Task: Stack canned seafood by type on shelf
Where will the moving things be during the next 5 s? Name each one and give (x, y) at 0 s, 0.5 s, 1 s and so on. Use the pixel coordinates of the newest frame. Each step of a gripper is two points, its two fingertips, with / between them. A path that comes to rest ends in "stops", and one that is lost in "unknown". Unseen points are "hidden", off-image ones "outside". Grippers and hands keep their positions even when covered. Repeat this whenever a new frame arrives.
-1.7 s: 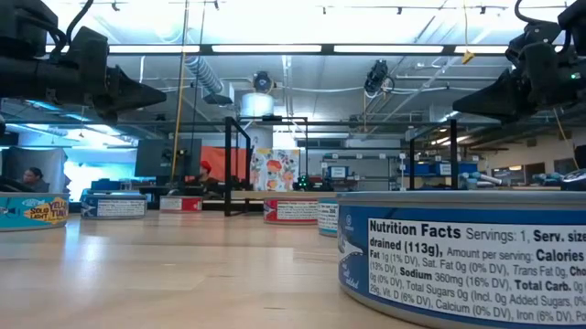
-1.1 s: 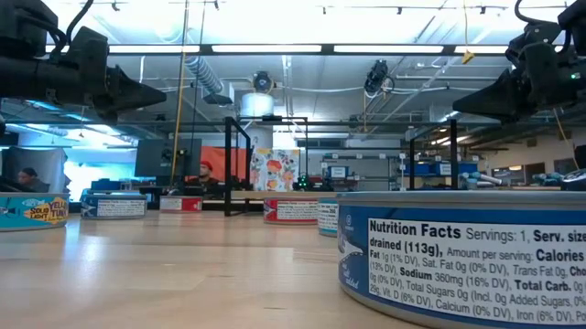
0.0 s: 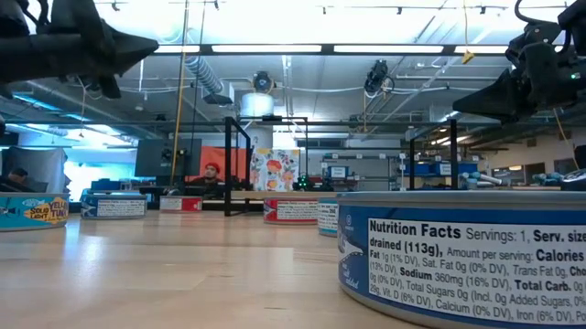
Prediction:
robot's left gripper: (162, 46)/(162, 45) (192, 24)/(192, 23) (247, 20)/(247, 20) (306, 76)/(306, 74) (332, 122)/(333, 118) (342, 172)/(348, 162) (338, 194)/(345, 186) (330, 205)/(335, 199) (337, 199)/(337, 199) (358, 167)/(358, 167) (382, 114)/(382, 114)

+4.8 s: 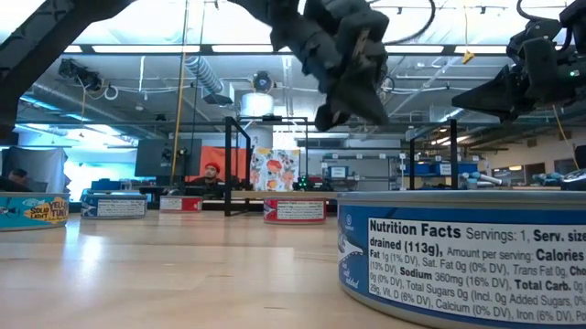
teal tuna can: hidden hidden hidden hidden hidden (385, 204) (388, 196) (393, 187) stops
robot's left gripper: (386, 119)/(386, 119) (393, 116)/(394, 116) (364, 161)/(365, 158) (353, 199)/(356, 196) (369, 203)/(369, 202) (378, 206)/(378, 205) (381, 214)/(381, 214) (380, 209)/(380, 209) (365, 162)/(365, 162) (379, 124)/(391, 114) (367, 142)/(405, 119)
robot's right gripper: (452, 104)/(451, 105) (452, 104)/(451, 105) (451, 101)/(451, 103) (449, 77)/(449, 78) (448, 75)/(448, 76) (451, 50)/(451, 50) (441, 21)/(441, 21) outside (462, 4)/(462, 5) (491, 67)/(488, 71) (493, 60)/(492, 61)

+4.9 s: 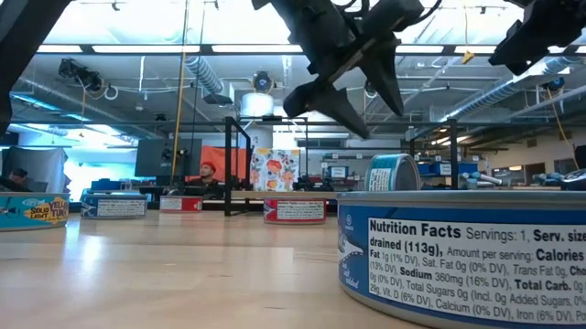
teal tuna can: (393, 187) (393, 187) (389, 187) (383, 168) (375, 137) (357, 122) (325, 135) (317, 165) (319, 172) stops
robot's left gripper: (366, 135)/(401, 114) (364, 156)/(408, 137) (360, 177)/(404, 162) (369, 187)/(399, 177) (389, 143)/(407, 133) (344, 118)/(354, 116) (316, 132)/(321, 135) (310, 165)/(313, 169) (311, 174)/(314, 178) (316, 177)/(319, 181) (306, 168)/(307, 174)
robot's right gripper: (493, 62)/(491, 64) (495, 55)/(494, 57) (495, 54)/(494, 56) (495, 55)/(494, 56) (495, 55)/(494, 56) (490, 51)/(489, 52) (466, 54)/(466, 55) (433, 53)/(433, 53) (425, 54)/(426, 55) stops

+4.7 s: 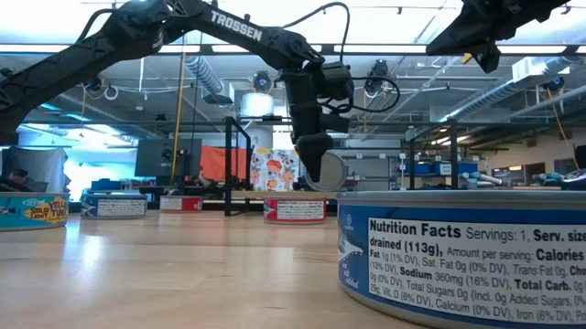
teal tuna can: (325, 172) (321, 174) (319, 175) (325, 171) (327, 177) (339, 182) (345, 183) (344, 183) stops
robot's left gripper: (313, 176)/(316, 180) (304, 170)/(305, 178) (304, 175)/(308, 184) (310, 179)/(318, 181) (310, 172)/(313, 179) (325, 176)/(333, 176) (348, 155)/(351, 153) (336, 175)/(337, 175) (332, 173)/(332, 173) (342, 179)/(342, 179) (335, 182)/(335, 182)

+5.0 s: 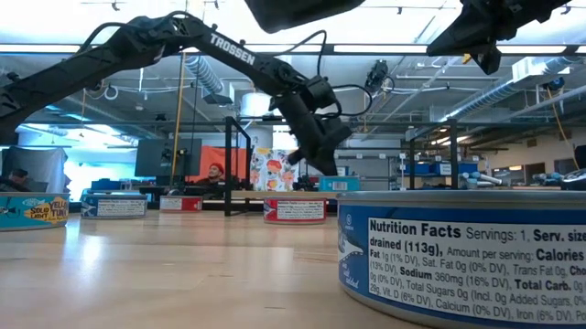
robot's left gripper: (335, 182)/(335, 182) (328, 183)/(328, 183) (328, 183)/(328, 183) (328, 181)/(329, 181) (331, 162)/(331, 162) (372, 133)/(372, 133) (404, 98)/(405, 98) (421, 67)/(421, 67) (437, 52)/(437, 52) (447, 45)/(447, 45) (422, 47)/(422, 47)
robot's right gripper: (426, 53)/(427, 54) (427, 53)/(427, 55) (426, 54)/(426, 55) (426, 55)/(426, 56) (422, 36)/(422, 38) (469, 21)/(469, 21) (499, 35)/(499, 36) (482, 58)/(483, 58) (482, 46)/(482, 46) (461, 38)/(461, 38) (468, 30)/(468, 30)

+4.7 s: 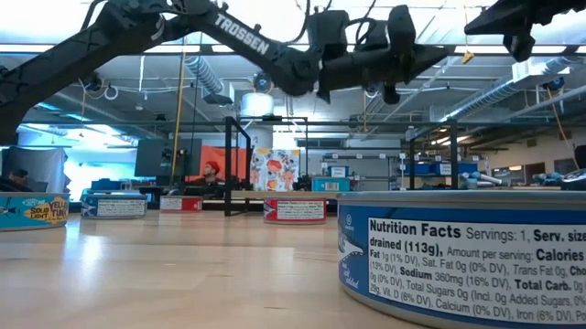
teal tuna can: (331, 185) (331, 185) (331, 185) (331, 185) (331, 185) (320, 185) (306, 185) stops
black-framed wooden shelf: (341, 171) (341, 171) (341, 171) (341, 171) (341, 171) (326, 171) (309, 171) stops
robot's left gripper: (448, 47)/(448, 47) (394, 45)/(394, 45) (300, 45)/(300, 45) (257, 37)/(257, 37) (255, 41)/(255, 41) (255, 43)/(255, 43) (244, 41)/(244, 41) (237, 38)/(237, 38) (237, 38)/(237, 38) (236, 41)/(236, 41) (235, 44)/(235, 44)
robot's right gripper: (464, 32)/(464, 32) (460, 38)/(460, 38) (417, 54)/(417, 54) (438, 113)/(438, 113) (435, 130)/(435, 130) (417, 131)/(417, 131) (410, 130)/(412, 130) (431, 154)/(438, 155) (435, 142)/(444, 143) (459, 124)/(460, 125) (468, 175)/(463, 174)

